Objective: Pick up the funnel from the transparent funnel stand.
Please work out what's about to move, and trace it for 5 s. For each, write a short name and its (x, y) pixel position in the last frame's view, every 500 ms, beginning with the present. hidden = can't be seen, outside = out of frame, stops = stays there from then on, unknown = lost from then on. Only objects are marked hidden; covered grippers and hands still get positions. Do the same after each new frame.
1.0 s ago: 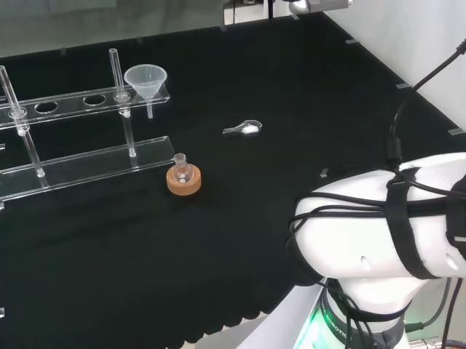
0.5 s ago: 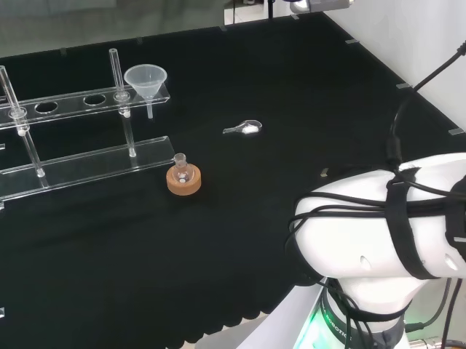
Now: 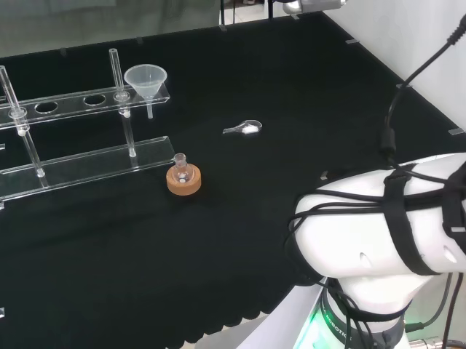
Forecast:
robot's hand: outside outside outside (161, 1) (141, 19) (136, 32) (128, 54) (126, 65) (131, 75) (142, 78) (143, 82)

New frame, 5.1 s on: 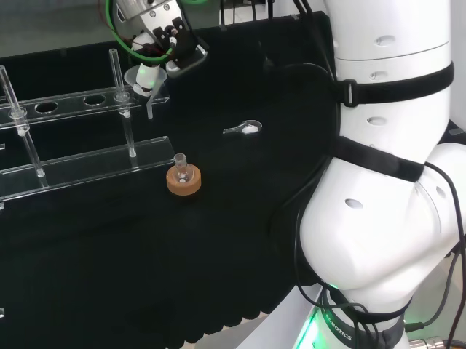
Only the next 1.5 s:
translucent plastic funnel: (146, 83) (146, 83) (147, 75) (149, 61)
robot's hand: (144, 82) (149, 84) (141, 76) (145, 65)

